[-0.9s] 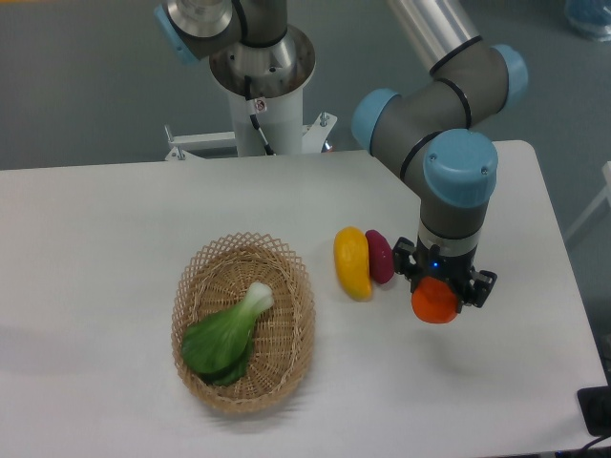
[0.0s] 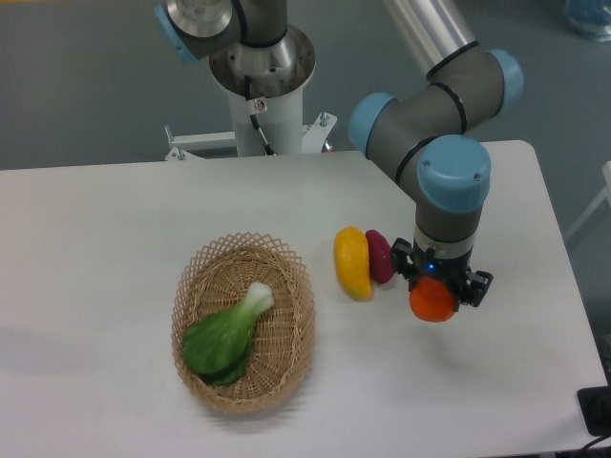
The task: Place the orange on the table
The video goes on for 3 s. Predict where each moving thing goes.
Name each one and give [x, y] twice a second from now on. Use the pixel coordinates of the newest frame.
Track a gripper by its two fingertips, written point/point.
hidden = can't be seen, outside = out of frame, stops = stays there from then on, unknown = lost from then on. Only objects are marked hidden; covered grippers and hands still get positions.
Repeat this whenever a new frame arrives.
orange: [432, 300] [414, 302] [397, 306] [385, 311] stops
gripper: [453, 304]/[418, 289] [431, 301]/[397, 287] [414, 309]/[381, 296] [411, 316]/[365, 296] [425, 320]/[374, 301] [462, 334]/[406, 317] [466, 324]/[410, 304]

